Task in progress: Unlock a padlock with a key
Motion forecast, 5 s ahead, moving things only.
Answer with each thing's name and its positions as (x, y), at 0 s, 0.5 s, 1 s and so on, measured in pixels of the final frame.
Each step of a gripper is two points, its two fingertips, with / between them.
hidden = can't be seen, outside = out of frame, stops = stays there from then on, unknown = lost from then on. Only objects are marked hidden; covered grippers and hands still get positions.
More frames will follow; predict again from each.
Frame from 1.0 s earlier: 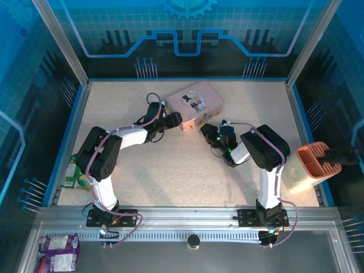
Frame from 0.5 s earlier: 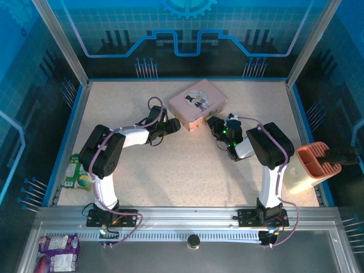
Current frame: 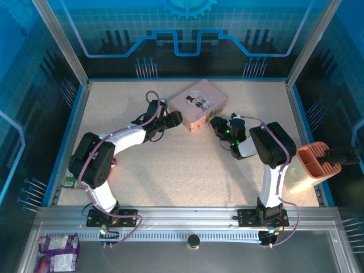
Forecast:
brass padlock with key: (210, 118) (209, 123) (207, 127) (209, 123) (211, 121) (216, 119) (215, 127) (208, 144) (212, 159) (213, 164) (213, 164)
robot's left gripper: (167, 119)/(179, 115) (191, 96)/(205, 97) (203, 108)/(215, 115) (201, 106)/(212, 111) (200, 106)/(211, 110) (199, 107)/(210, 109) (180, 119)/(192, 120) (143, 143)/(157, 143) (131, 146)/(146, 145) (129, 146)/(145, 145) (124, 137)/(142, 135)
robot's right gripper: (213, 119)/(214, 122) (208, 126)/(210, 129) (209, 129)/(210, 131) (210, 123)/(211, 126) (212, 121)/(214, 124) (218, 119)/(219, 122) (213, 124)/(216, 126) (211, 151)/(215, 150) (216, 166)/(220, 165) (213, 168)/(223, 165) (215, 144)/(229, 139)

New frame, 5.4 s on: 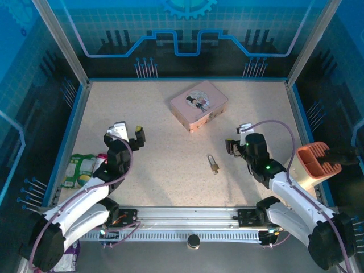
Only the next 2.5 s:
robot's left gripper: (112, 131)/(134, 127) (122, 131)/(142, 134) (118, 128)/(138, 129) (114, 123)/(133, 122) (115, 126)/(134, 125) (116, 126)/(135, 125)
robot's right gripper: (232, 139)/(247, 137) (232, 136)/(249, 132) (230, 130)/(247, 126) (234, 130)/(252, 127) (237, 127)/(257, 126) (237, 127)/(257, 126)

